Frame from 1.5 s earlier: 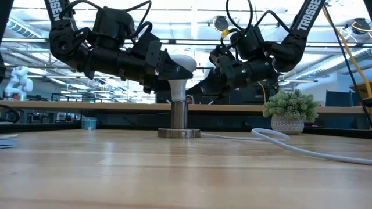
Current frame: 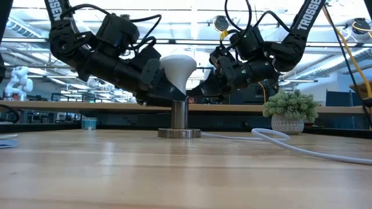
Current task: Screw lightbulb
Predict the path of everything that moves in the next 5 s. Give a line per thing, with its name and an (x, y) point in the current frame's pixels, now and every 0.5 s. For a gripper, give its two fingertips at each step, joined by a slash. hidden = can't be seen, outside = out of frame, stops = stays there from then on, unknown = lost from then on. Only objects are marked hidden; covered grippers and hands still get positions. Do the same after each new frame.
white lightbulb: (178, 78) (169, 94) (159, 110) (144, 117) (134, 118) stops
robot's left gripper: (178, 105)/(185, 98) (159, 101)/(164, 89) (160, 98)/(164, 91) (160, 98)/(163, 91) (140, 87)/(146, 79) (118, 85)/(127, 77) (118, 85)/(127, 77) (118, 86)/(126, 77) (119, 76)/(128, 66) (124, 78)/(133, 76) (129, 102)/(134, 102)
robot's right gripper: (188, 94)/(188, 94) (188, 95)/(188, 95) (187, 94)/(187, 94) (187, 94)/(187, 94) (186, 97)/(186, 97) (177, 86)/(177, 86) (173, 104)/(175, 102) (144, 97)/(150, 93) (145, 96)/(145, 96) (182, 92)/(182, 92) (186, 90)/(186, 90)

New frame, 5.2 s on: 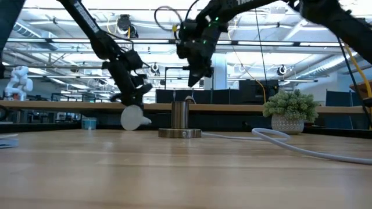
white lightbulb: (134, 118) (150, 117) (157, 117) stops
robot's left gripper: (137, 112)/(142, 111) (160, 97)/(163, 94) (147, 87)/(151, 84) (139, 100)/(143, 97) stops
robot's right gripper: (190, 87)/(190, 87) (214, 90)/(214, 90) (212, 102)/(212, 102) (188, 88)/(188, 88) (178, 97)/(178, 97) (175, 96)/(174, 97) (171, 99)/(167, 99) (152, 88)/(152, 88) (143, 81)/(144, 81) stops

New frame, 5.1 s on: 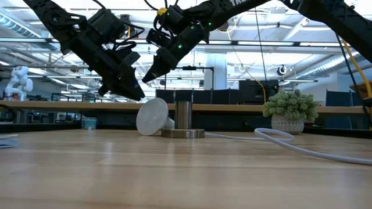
white lightbulb: (157, 117) (157, 117) (157, 117) (149, 117) (141, 118) (137, 118) (142, 117) (143, 117) (144, 117) (146, 117) (134, 117)
metal lamp socket with white cord: (183, 121) (183, 121) (183, 121) (179, 121) (174, 121) (171, 121) (172, 121) (177, 121) (236, 122) stops
robot's left gripper: (140, 99)/(144, 96) (140, 99)/(144, 96) (140, 99)/(144, 96) (140, 99)/(144, 96) (140, 99)/(144, 96) (140, 99)/(144, 96) (143, 84)/(146, 81) (136, 69)/(139, 65) stops
robot's right gripper: (143, 81)/(144, 81) (175, 101)/(173, 98) (181, 121)/(176, 118) (157, 122)/(152, 119) (152, 128)/(148, 126) (154, 117)/(154, 117) (168, 92)/(168, 92) (160, 102)/(160, 102) (198, 101)/(198, 102) (169, 103)/(167, 103) (153, 114)/(146, 111)

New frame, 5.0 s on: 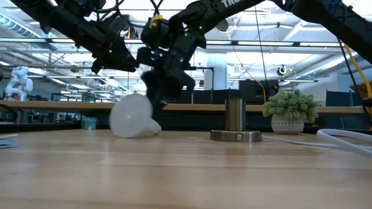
white lightbulb: (134, 117) (116, 117) (103, 117) (99, 117) (95, 117) (93, 117) (96, 117) (111, 116) (127, 115) (189, 85) (238, 33)
robot's left gripper: (135, 70)/(138, 66) (135, 71)/(138, 67) (135, 71)/(138, 67) (136, 69)/(139, 65) (140, 59)/(143, 55) (116, 65)/(121, 63) (87, 95)/(93, 94) (96, 124)/(101, 123) (102, 116)/(107, 115) (113, 102)/(118, 101) (152, 91)/(154, 89)
robot's right gripper: (153, 114)/(146, 111) (123, 123)/(121, 118) (123, 120)/(123, 120) (118, 120)/(120, 120) (104, 112)/(109, 110) (101, 132)/(108, 131) (102, 126)/(110, 126) (107, 133)/(114, 133) (128, 129)/(131, 129) (196, 95)/(196, 96) (228, 45)/(227, 52)

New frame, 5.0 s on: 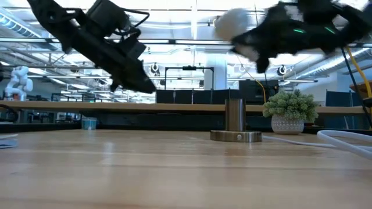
white lightbulb: (238, 33) (253, 31) (240, 36) (240, 36) (241, 39) (239, 46) (236, 54) (233, 62) (230, 69) (228, 72) (227, 68)
metal lamp socket with white cord: (236, 122) (236, 122) (236, 122) (236, 122) (236, 122) (236, 122) (236, 122) (236, 122) (236, 122) (234, 122) (223, 122)
robot's left gripper: (152, 91)/(154, 89) (197, 77)/(198, 73) (221, 69)/(222, 66) (230, 54)/(231, 51) (229, 67)/(232, 58) (230, 68)/(229, 54) (224, 58)/(219, 43) (225, 74)/(222, 62) (224, 78)/(221, 66) (223, 79)/(221, 68) (223, 76)/(221, 64)
robot's right gripper: (228, 45)/(227, 52) (244, 38)/(242, 46) (233, 45)/(231, 53) (233, 46)/(231, 54) (235, 52)/(232, 61) (225, 55)/(223, 64) (225, 71)/(224, 78) (229, 84)/(229, 90) (222, 100)/(223, 105) (223, 98)/(223, 102) (227, 95)/(227, 102)

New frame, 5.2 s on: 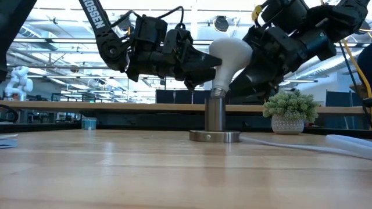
white lightbulb: (227, 65) (228, 65) (224, 71) (222, 73) (220, 71) (221, 74) (222, 74) (217, 73) (216, 73) stops
robot's left gripper: (223, 71)/(221, 60) (224, 72)/(222, 63) (222, 80)/(220, 71) (222, 87)/(220, 82) (223, 86)/(221, 81) (222, 89)/(222, 87) (224, 83)/(225, 83) (225, 78)/(225, 77) (223, 79)/(224, 76) (221, 83)/(224, 82) (221, 83)/(224, 82)
robot's right gripper: (229, 88)/(228, 97) (230, 89)/(229, 95) (231, 89)/(230, 93) (232, 90)/(232, 91) (229, 86)/(230, 87) (232, 88)/(233, 88) (232, 88)/(233, 87) (228, 78)/(229, 77) (227, 76)/(228, 75) (227, 77)/(229, 76) (231, 81)/(232, 80)

